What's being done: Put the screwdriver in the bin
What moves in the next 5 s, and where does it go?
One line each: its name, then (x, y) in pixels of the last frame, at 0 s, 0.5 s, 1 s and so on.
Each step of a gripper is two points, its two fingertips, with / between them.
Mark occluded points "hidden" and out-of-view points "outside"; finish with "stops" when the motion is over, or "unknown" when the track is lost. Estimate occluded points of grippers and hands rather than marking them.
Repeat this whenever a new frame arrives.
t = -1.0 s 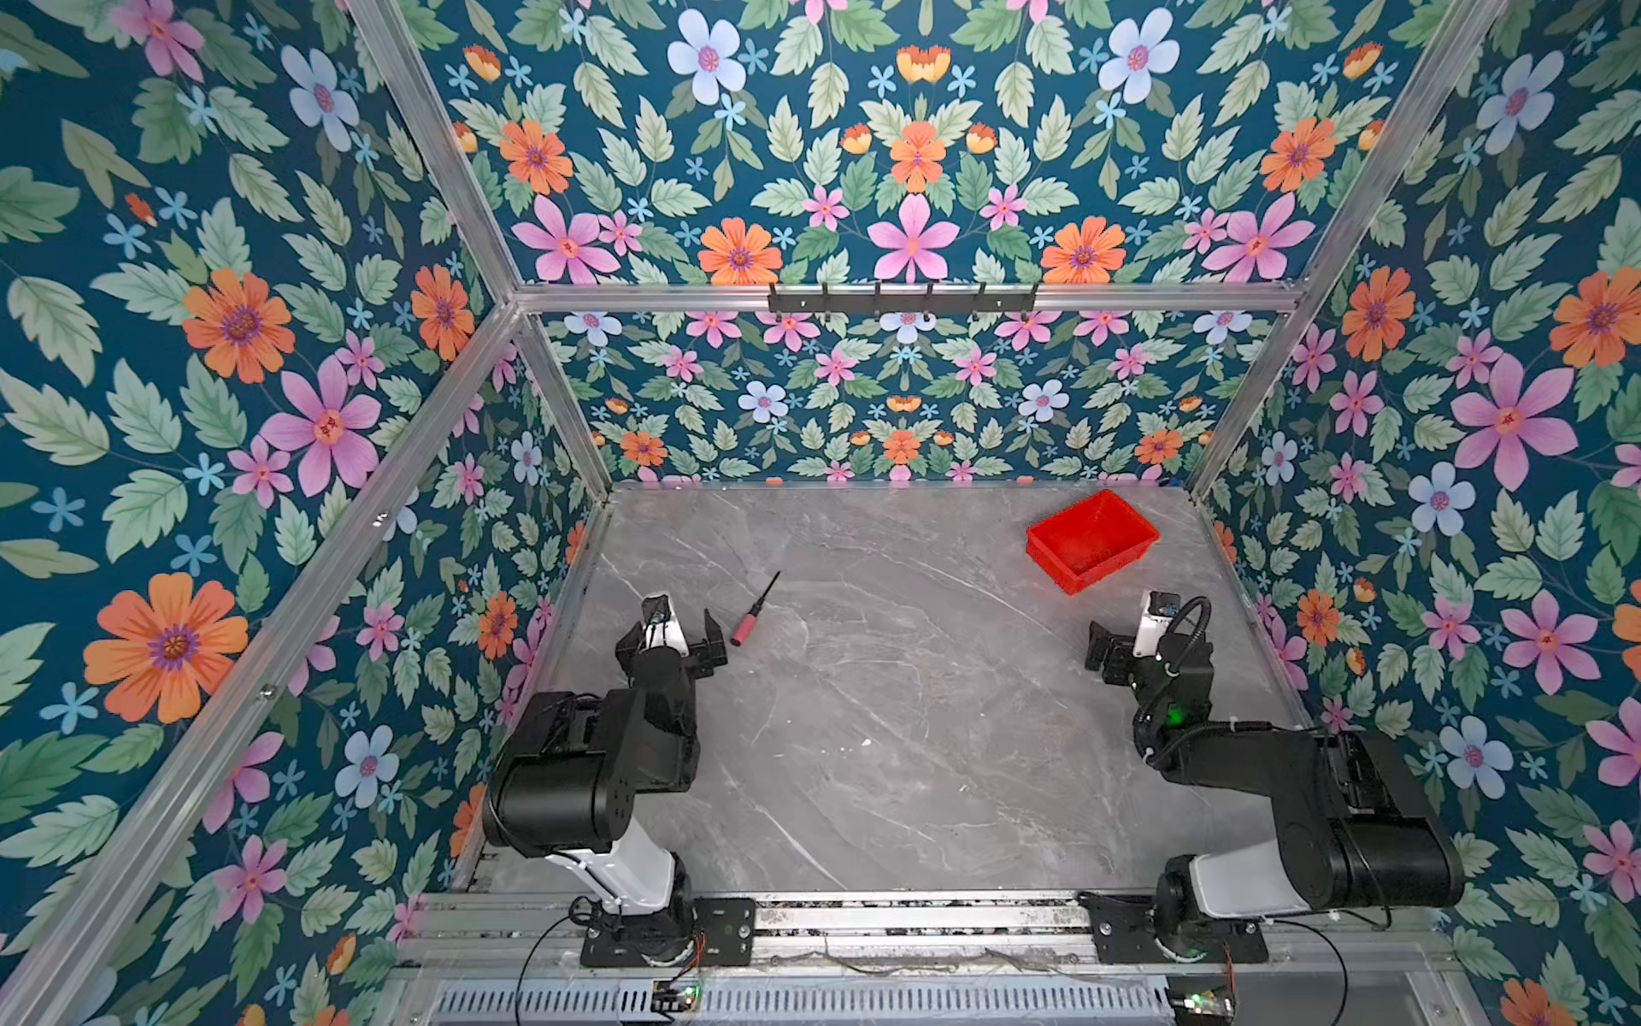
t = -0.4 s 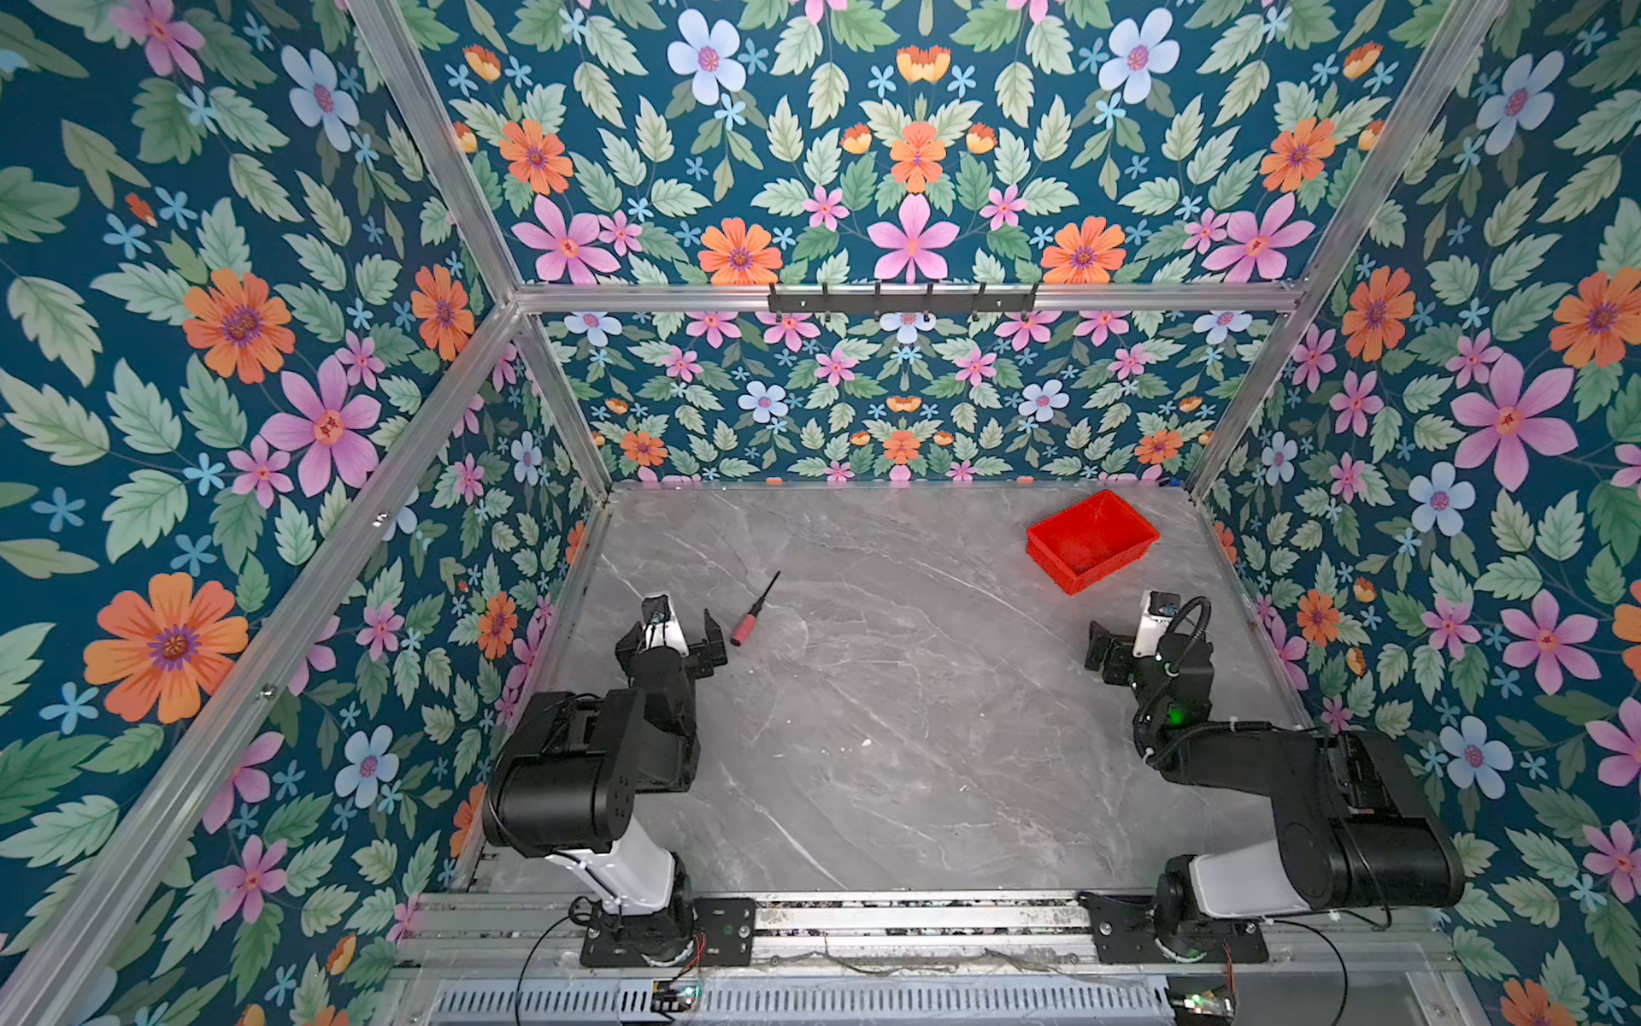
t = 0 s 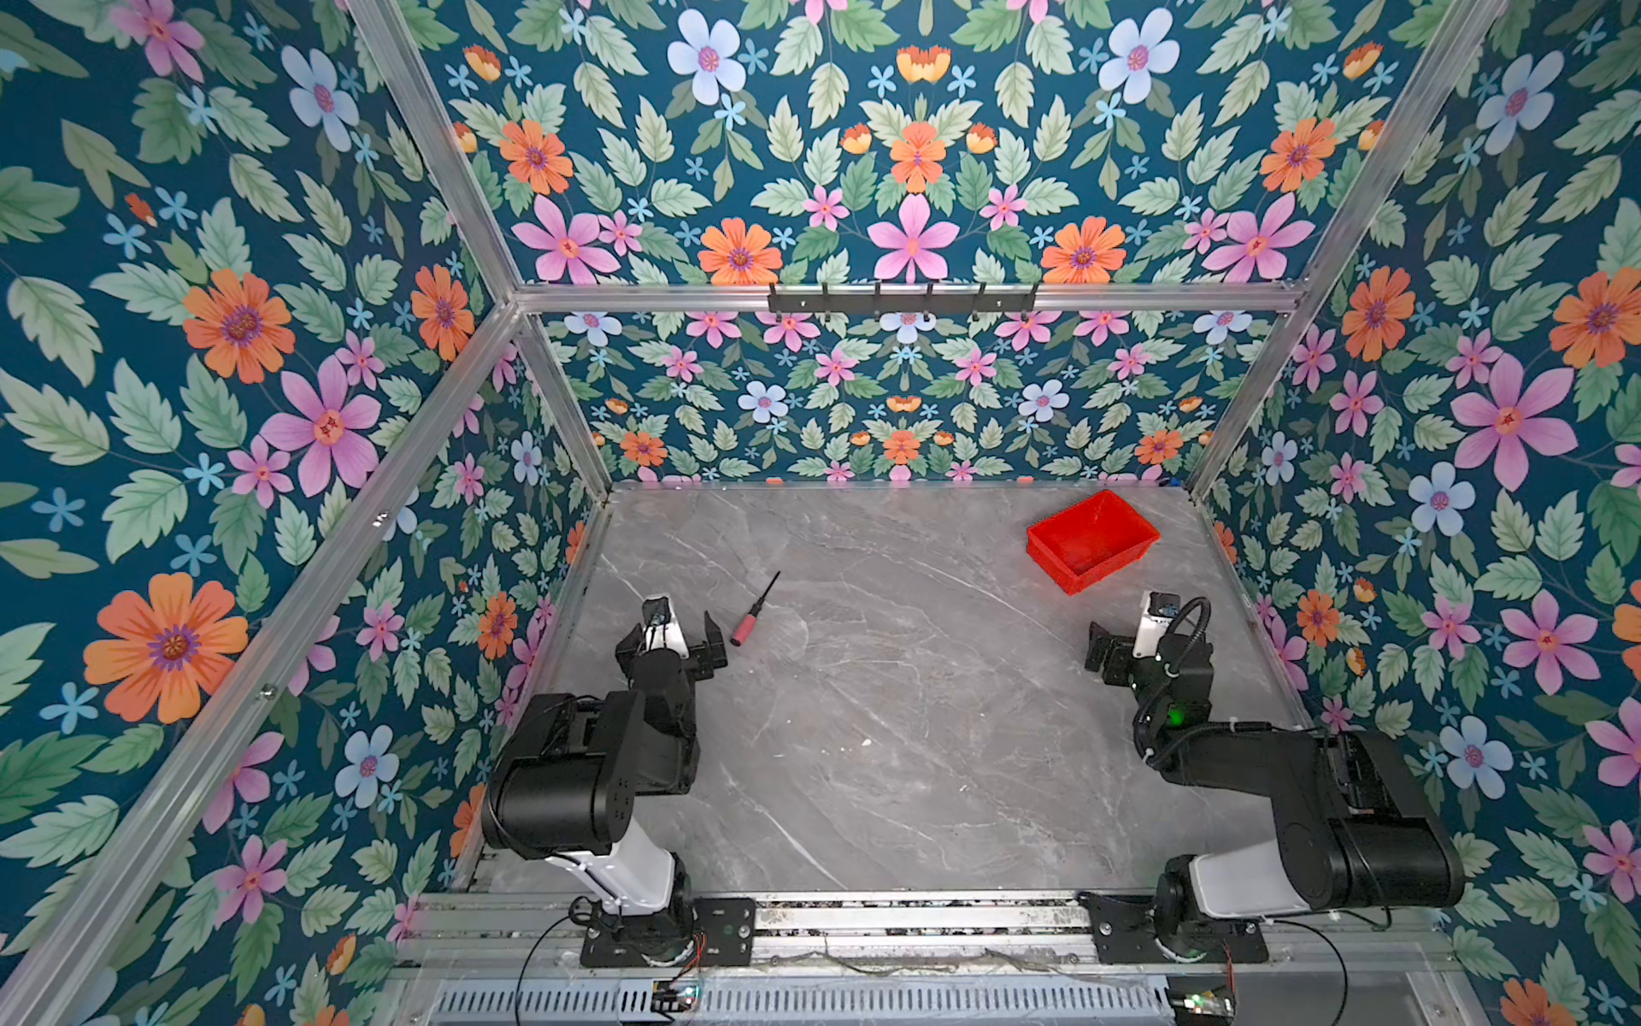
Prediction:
screwdriver with red handle: (754, 613) (754, 613) (754, 613) (754, 613) (754, 613) (795, 591) (877, 601) (919, 608) (927, 609) (980, 588) (1091, 549)
left gripper: (633, 623)/(708, 613) (676, 597)/(744, 591) (710, 618)/(767, 622) (737, 635)/(758, 641) (738, 636)/(756, 641) (777, 612)/(794, 618) (852, 627)/(866, 639) (890, 636)/(904, 652) (890, 635)/(914, 662) (899, 629)/(937, 672) (934, 637)/(981, 678)
right gripper: (1092, 621)/(1164, 626) (1056, 619)/(1128, 614) (994, 643)/(1054, 620) (944, 666)/(991, 626) (937, 663)/(983, 622) (926, 639)/(971, 610) (914, 623)/(942, 607) (912, 616)/(927, 608) (919, 613)/(930, 606) (972, 588)/(983, 580) (1083, 551)/(1093, 541)

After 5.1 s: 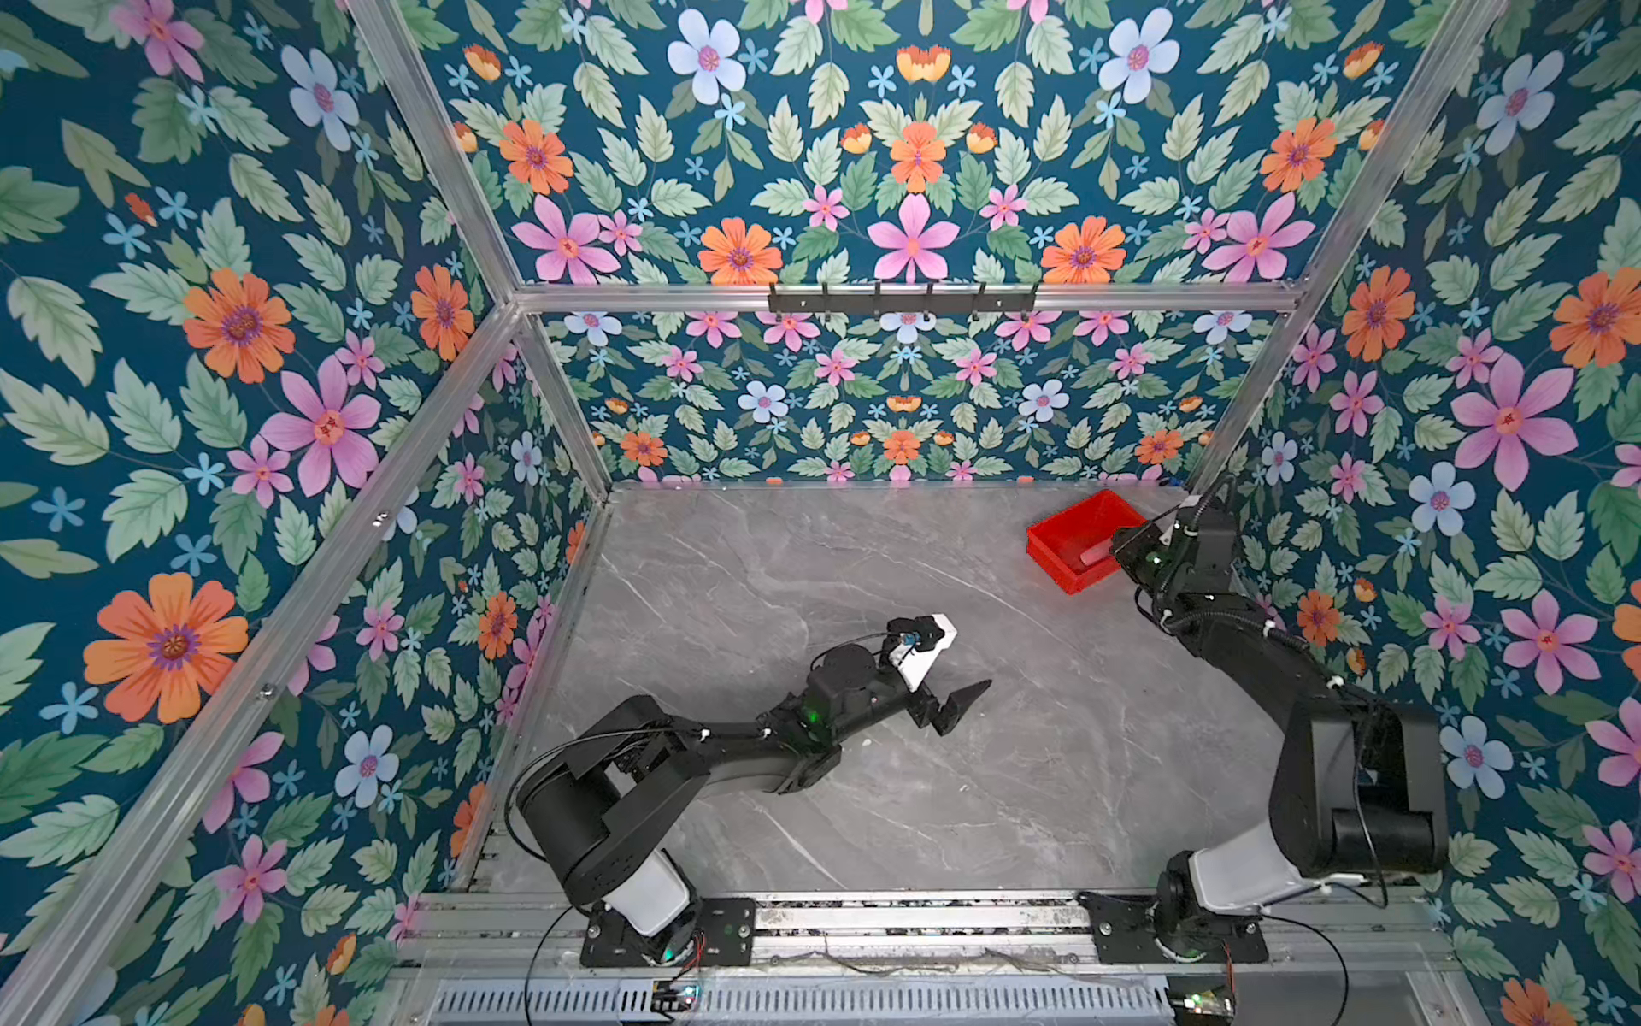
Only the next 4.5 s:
screwdriver with red handle: (1120, 539) (1107, 520) (1090, 541) stops
left gripper: (944, 639)/(992, 680) (947, 641)/(996, 683) (941, 641)/(990, 685) (936, 644)/(987, 685) (850, 622)/(914, 649) (703, 603)/(776, 612) (635, 632)/(712, 624) (643, 615)/(716, 607) stops
right gripper: (1113, 541)/(1123, 531) (1102, 522)/(1112, 514) (1087, 544)/(1092, 533) (1092, 546)/(1097, 516) (1091, 548)/(1130, 525) (1088, 584)/(1151, 583) (1098, 622)/(1168, 626) stops

